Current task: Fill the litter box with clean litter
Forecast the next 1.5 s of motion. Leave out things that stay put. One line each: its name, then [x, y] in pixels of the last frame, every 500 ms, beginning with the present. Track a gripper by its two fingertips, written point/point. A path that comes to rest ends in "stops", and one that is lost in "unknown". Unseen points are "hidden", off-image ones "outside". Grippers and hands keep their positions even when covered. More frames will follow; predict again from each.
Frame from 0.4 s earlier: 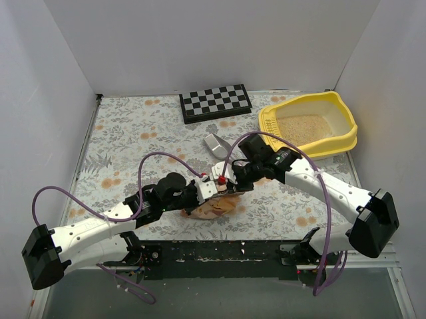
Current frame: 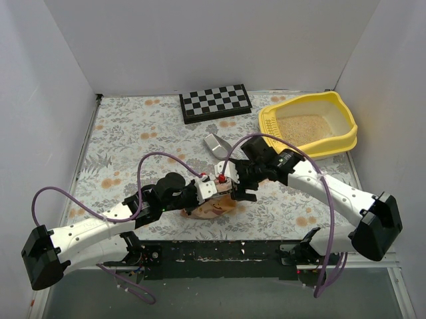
robot's left gripper: [209, 198]/[210, 200] [204, 186]/[212, 210] [203, 146]/[223, 169] [205, 135]/[228, 153]
robot's right gripper: [236, 199]/[233, 177] [233, 177]/[240, 153] [234, 151]/[255, 137] [243, 139]/[267, 127]

